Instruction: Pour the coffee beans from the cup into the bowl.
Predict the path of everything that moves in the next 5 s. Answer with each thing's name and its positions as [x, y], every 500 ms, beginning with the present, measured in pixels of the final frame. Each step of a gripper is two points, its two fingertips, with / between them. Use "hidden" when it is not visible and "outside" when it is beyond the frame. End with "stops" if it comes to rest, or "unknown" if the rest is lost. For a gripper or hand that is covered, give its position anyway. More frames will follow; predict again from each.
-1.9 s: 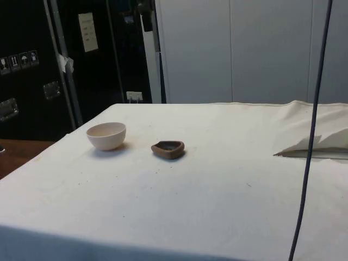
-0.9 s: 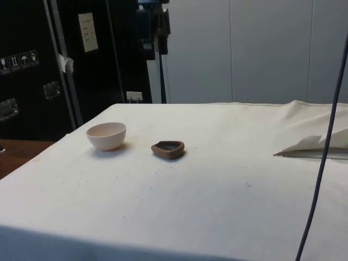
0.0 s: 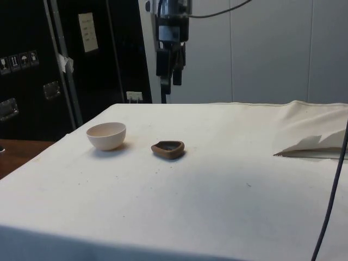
black two-finger gripper: [166, 94]/[177, 84] [169, 107]/[180, 97] [171, 117]/[184, 106] [173, 123]/[186, 111] [175, 126]/[187, 114] [184, 130]/[192, 119] [185, 131]/[190, 119] [187, 132]/[188, 119] [189, 133]/[186, 121] [191, 135]/[185, 123] [192, 137]/[182, 125]

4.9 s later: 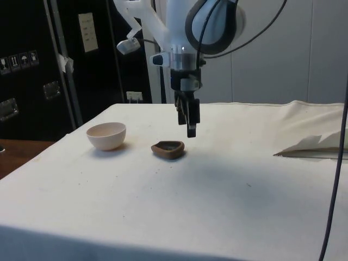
black two-finger gripper: [191, 136]/[182, 124] [193, 139]/[180, 127] [195, 141]/[178, 129] [195, 144]/[176, 132] [196, 145]/[173, 133] [196, 145]/[172, 135] [197, 148]/[170, 138] [198, 151]/[169, 141] [199, 152]/[170, 143] [200, 152]/[170, 144] [202, 153]/[171, 145]

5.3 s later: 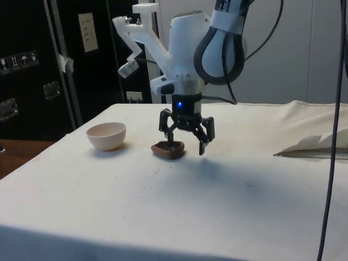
small brown cup with spout: [168, 150] [171, 150] [167, 140] [152, 127] [134, 119] [123, 115] [114, 112] [106, 109] [103, 106] [103, 104] [100, 104]
black two-finger gripper: [201, 154]/[171, 146] [190, 155]/[180, 152] [183, 145]/[178, 142] [168, 131]/[163, 129] [149, 123]/[144, 121] [138, 120]/[133, 117] [128, 117]/[124, 114] [119, 114]/[115, 112] [115, 111]/[111, 109] [112, 110]/[109, 107] [107, 110]/[104, 107]

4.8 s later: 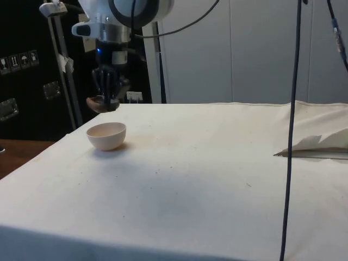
small brown cup with spout: [103, 104] [96, 104] [95, 104] [94, 104] [95, 104] [96, 104] [96, 102] [95, 101] [93, 101] stops
black two-finger gripper: [110, 110]/[108, 107] [101, 110]/[99, 107] [99, 109]/[98, 106] [97, 109]/[96, 106] [97, 108]/[96, 105] [97, 107]/[97, 104] [96, 106]/[96, 102] [94, 104]/[94, 101] [91, 102]/[92, 99] [89, 101]/[91, 99] [87, 101]/[89, 98]

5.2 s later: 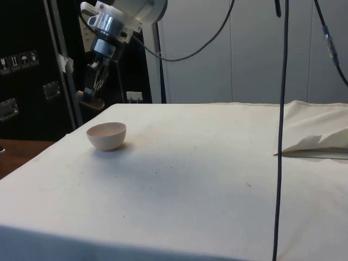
black two-finger gripper: [86, 101]/[88, 98] [86, 100]/[89, 98] [86, 100]/[89, 98] [84, 100]/[87, 98] [82, 100]/[85, 98] [81, 98]/[85, 97] [82, 96]/[85, 95] [81, 94]/[85, 93] [80, 91]/[84, 91] [80, 88]/[83, 89] [79, 86]/[83, 87]

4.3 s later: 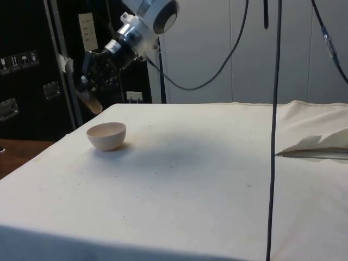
small brown cup with spout: [90, 101] [89, 100] [88, 100] [88, 97] [89, 89] [92, 81] [94, 76] [95, 72] [94, 73] [94, 76] [96, 82]
black two-finger gripper: [80, 89]/[84, 90] [79, 87]/[83, 87] [78, 84]/[82, 85] [79, 80]/[83, 81] [82, 72]/[85, 74] [86, 64]/[90, 67] [89, 58]/[93, 61] [90, 54]/[93, 57] [88, 54]/[93, 58] [88, 57]/[92, 61] [90, 63]/[95, 67]

